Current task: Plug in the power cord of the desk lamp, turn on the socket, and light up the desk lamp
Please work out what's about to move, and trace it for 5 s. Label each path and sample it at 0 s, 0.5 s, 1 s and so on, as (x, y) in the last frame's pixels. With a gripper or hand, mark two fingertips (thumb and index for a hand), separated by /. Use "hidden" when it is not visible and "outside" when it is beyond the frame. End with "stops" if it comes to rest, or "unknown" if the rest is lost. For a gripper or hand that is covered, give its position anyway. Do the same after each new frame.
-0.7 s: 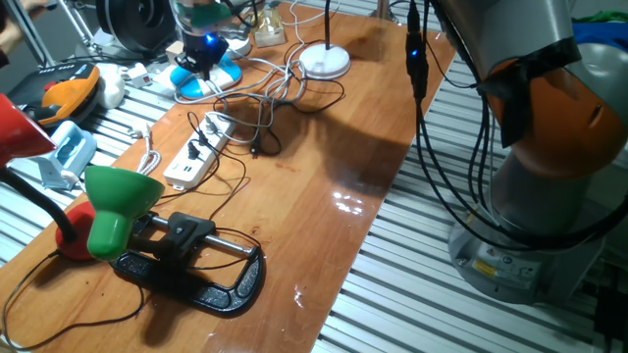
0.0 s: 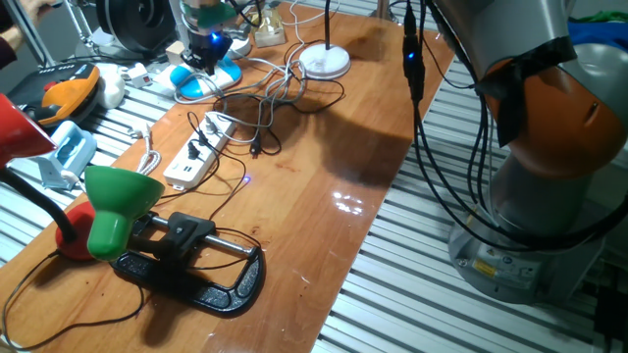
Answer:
human hand: (24, 31)/(20, 21) (33, 28)/(29, 15) (43, 25)/(38, 10) (48, 20)/(47, 5) (54, 12)/(56, 2) (56, 12)/(60, 3) stops

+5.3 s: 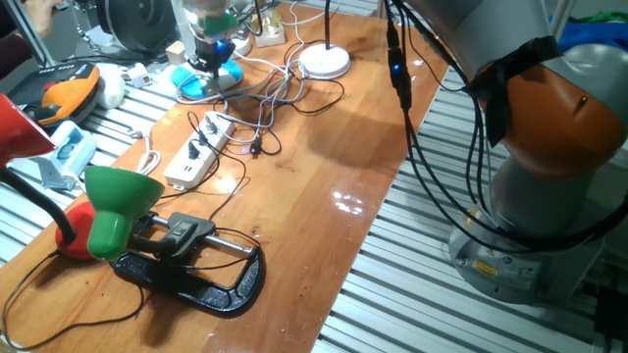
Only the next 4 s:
human hand: (58, 12)/(63, 5) (50, 18)/(52, 5) (36, 26)/(35, 12) (25, 32)/(22, 20) outside outside outside outside outside
gripper: (213, 75)/(213, 75) (211, 72)/(211, 72) (211, 73)/(211, 73) (209, 78)/(209, 78) (204, 84)/(204, 84) stops

